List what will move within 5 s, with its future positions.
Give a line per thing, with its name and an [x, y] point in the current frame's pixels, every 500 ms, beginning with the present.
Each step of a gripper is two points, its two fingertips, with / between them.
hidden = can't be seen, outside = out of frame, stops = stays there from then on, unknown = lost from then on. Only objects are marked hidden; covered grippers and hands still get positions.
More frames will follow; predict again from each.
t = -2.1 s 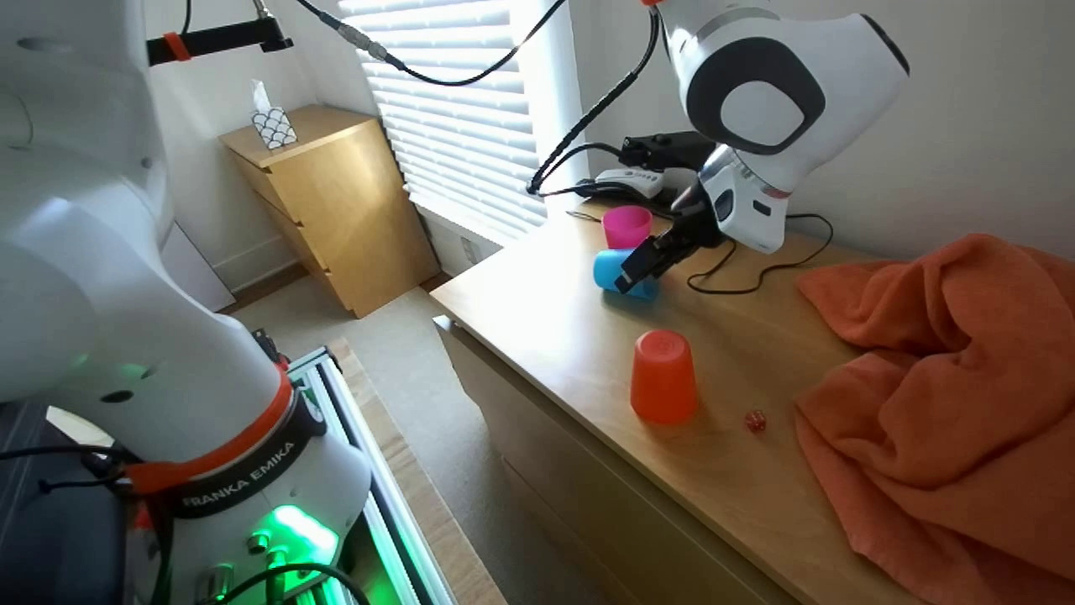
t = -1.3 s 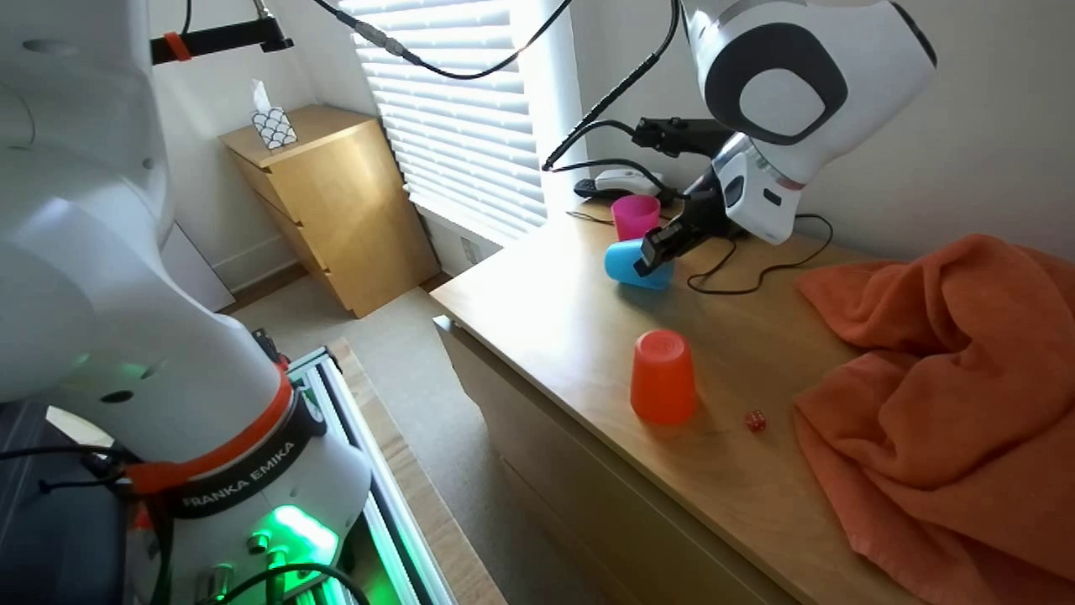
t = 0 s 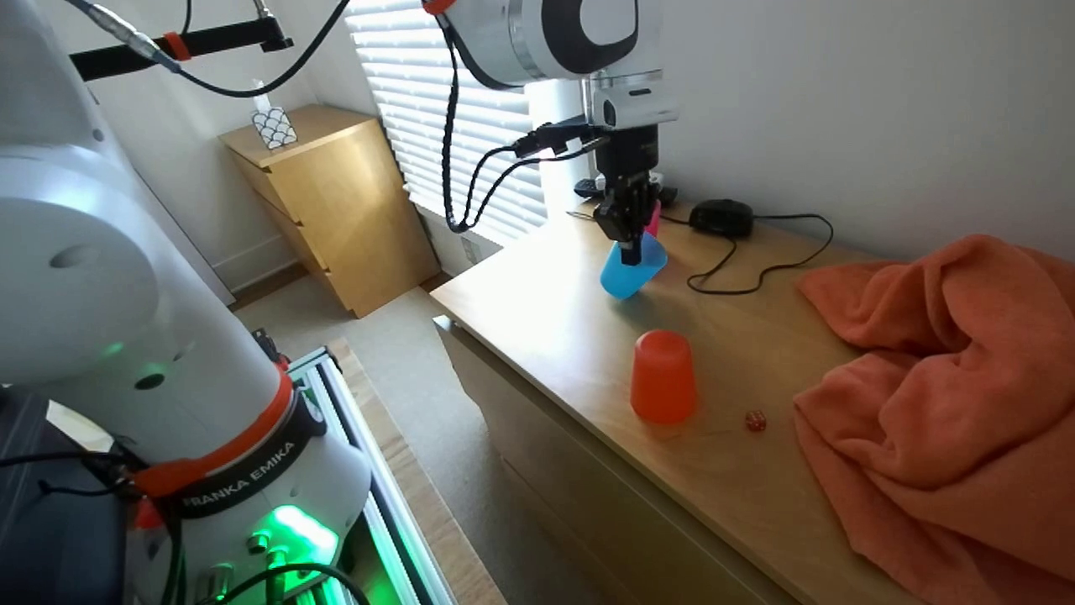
gripper: [630, 264]/[631, 263] [643, 259]/[644, 258] [638, 262]/[646, 249] [646, 260]/[673, 228] [653, 256]/[683, 224] [667, 270]/[709, 239] [662, 302]/[709, 270] [671, 320]/[719, 285] [667, 359]/[709, 314] [659, 384]/[694, 331] [652, 384]/[689, 335]

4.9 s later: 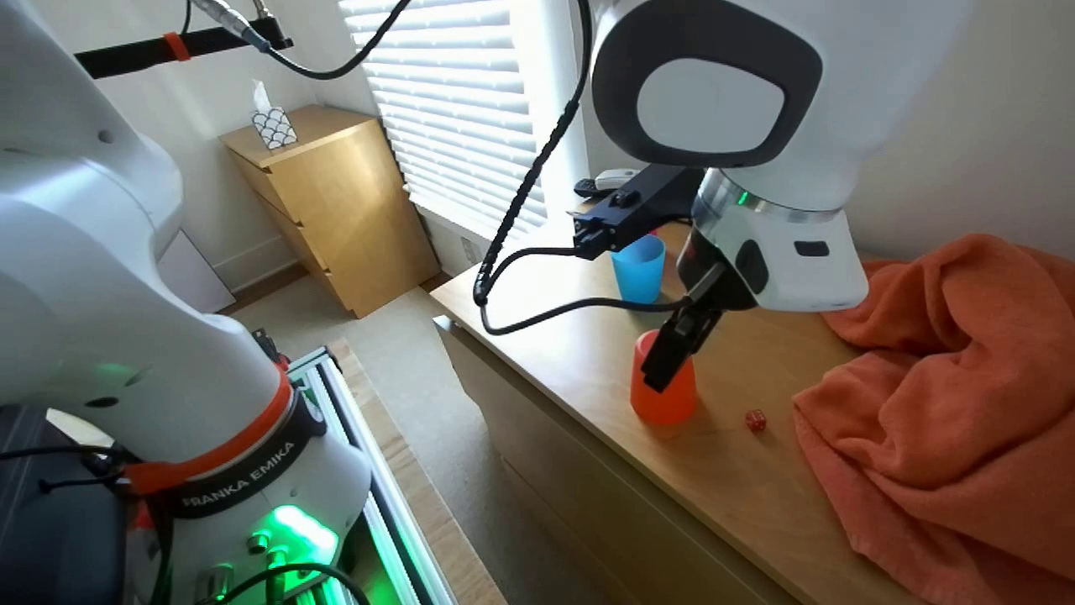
orange plastic cup: [663, 378] [663, 378] [664, 377] [669, 365] [674, 353] [694, 356] [719, 365] [742, 373] [730, 372] [741, 359] [755, 346]
small red die: [754, 420] [754, 420] [754, 420] [754, 420] [754, 420] [754, 420] [754, 420] [756, 421] [786, 434] stops
gripper: [654, 387]/[690, 336] [661, 388]/[701, 342] [655, 394]/[693, 351] [646, 393]/[674, 361] [658, 370]/[684, 340] [686, 344]/[710, 318] [715, 360]/[738, 333] [722, 371]/[748, 341] [717, 376]/[750, 339] [729, 390]/[774, 350] [708, 391]/[767, 352]

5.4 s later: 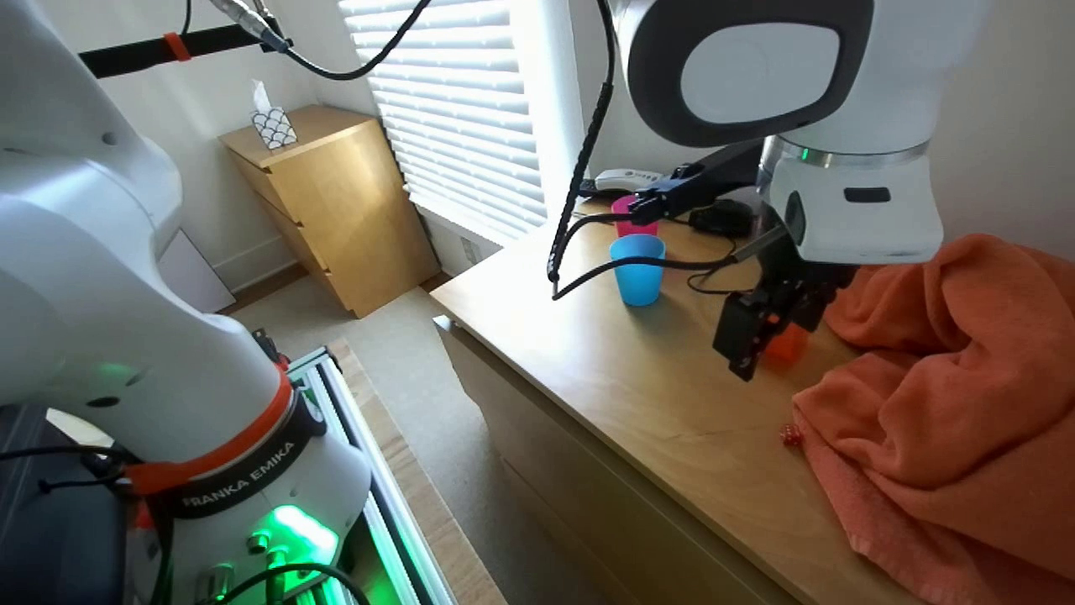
orange plastic cup: [766, 334] [761, 336] [754, 340] [740, 354] [729, 365] [744, 353] [758, 341] [758, 331] [765, 324] [767, 325] [755, 329]
gripper: [740, 375]/[797, 330] [747, 370]/[801, 327] [766, 367]/[806, 323] [755, 387]/[797, 353] [732, 389]/[779, 369] [734, 390]/[787, 377] [732, 363]/[771, 351] [747, 351]/[755, 346] [765, 340]/[767, 338] [781, 342]/[782, 339] [757, 338]/[758, 335]

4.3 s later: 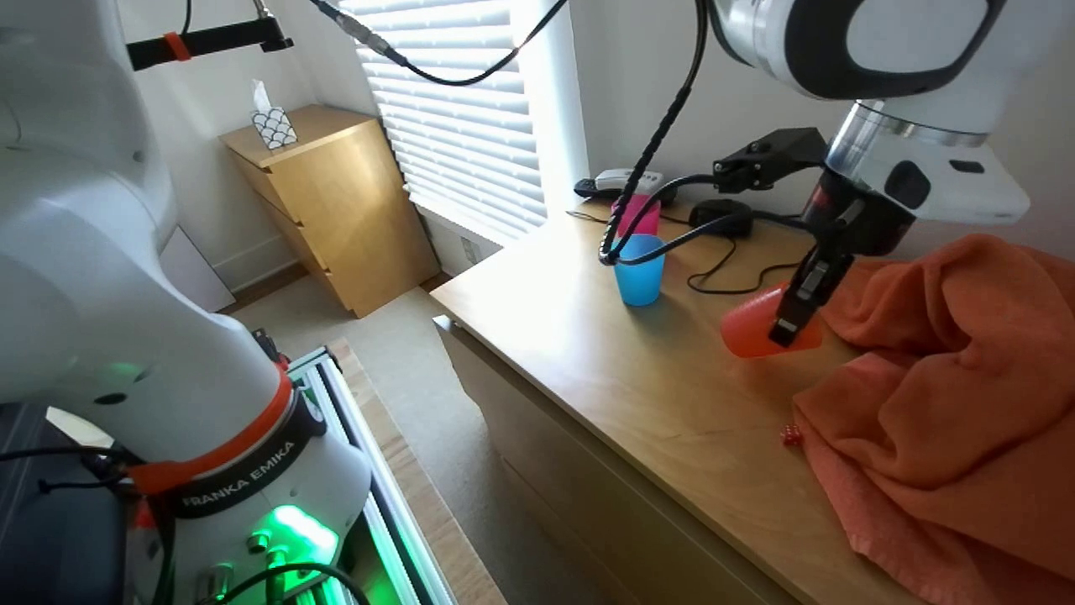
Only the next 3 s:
orange plastic cup: [773, 323] [761, 327] [749, 331] [732, 337] stops
gripper: [778, 344]/[779, 341] [769, 336]/[770, 333] [756, 335]/[756, 332] [746, 344]/[749, 332] [740, 337]/[750, 300] [745, 260]/[743, 218] [719, 161]/[701, 137]

